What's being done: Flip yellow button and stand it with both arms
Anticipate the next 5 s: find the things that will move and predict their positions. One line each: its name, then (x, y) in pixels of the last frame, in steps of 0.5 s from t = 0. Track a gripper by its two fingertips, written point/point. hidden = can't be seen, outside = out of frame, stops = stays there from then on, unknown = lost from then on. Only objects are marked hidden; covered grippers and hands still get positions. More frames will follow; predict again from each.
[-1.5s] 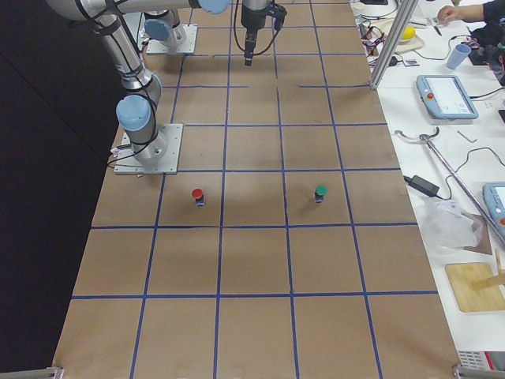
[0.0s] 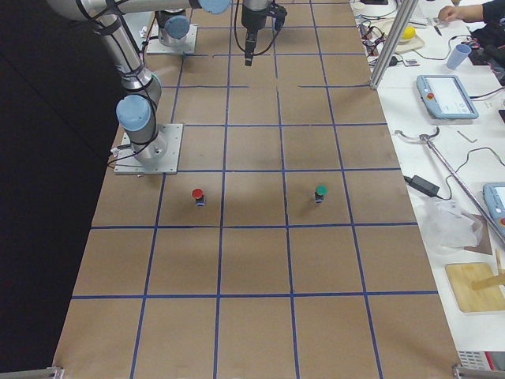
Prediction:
robot gripper: (248, 66)/(248, 62) (248, 66)/(248, 63) (248, 66)/(248, 63) (248, 67)/(248, 64) (248, 68)/(248, 65) (253, 60)/(254, 58) (258, 51)/(260, 50) (262, 42)/(266, 42) (264, 39)/(269, 38) (265, 36)/(272, 34) (265, 34)/(272, 32)

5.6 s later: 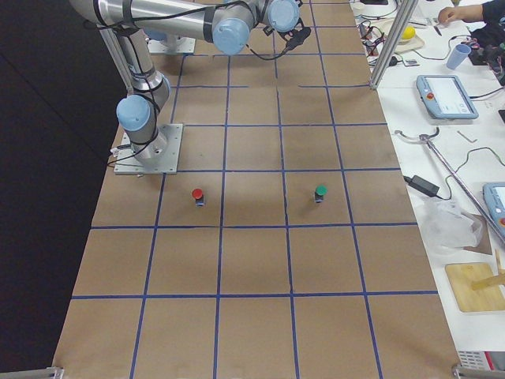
yellow push button: hidden hidden hidden hidden hidden (271, 115) (268, 136) (264, 165) (263, 181) (265, 190) (265, 193)
robot gripper: (264, 32)/(271, 29) (265, 32)/(271, 30) (265, 32)/(270, 30) (266, 38)/(270, 38) (269, 67)/(273, 66) (273, 103)/(275, 101) (270, 135)/(272, 132) (265, 165)/(267, 162) (263, 182)/(265, 178) (264, 191)/(266, 187) (264, 190)/(265, 186)

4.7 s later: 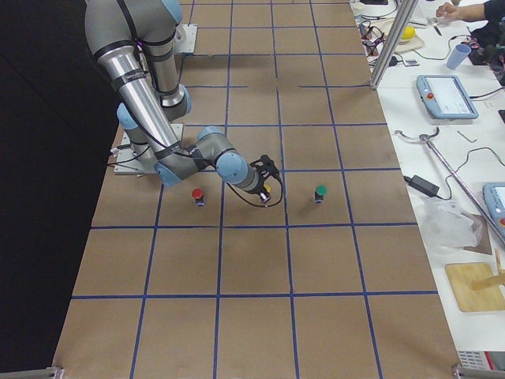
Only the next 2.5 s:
robot gripper: (264, 195)/(266, 191) (264, 186)/(265, 181) (263, 176)/(263, 172) (261, 165)/(261, 160) (250, 118)/(250, 114) (239, 71)/(239, 67)

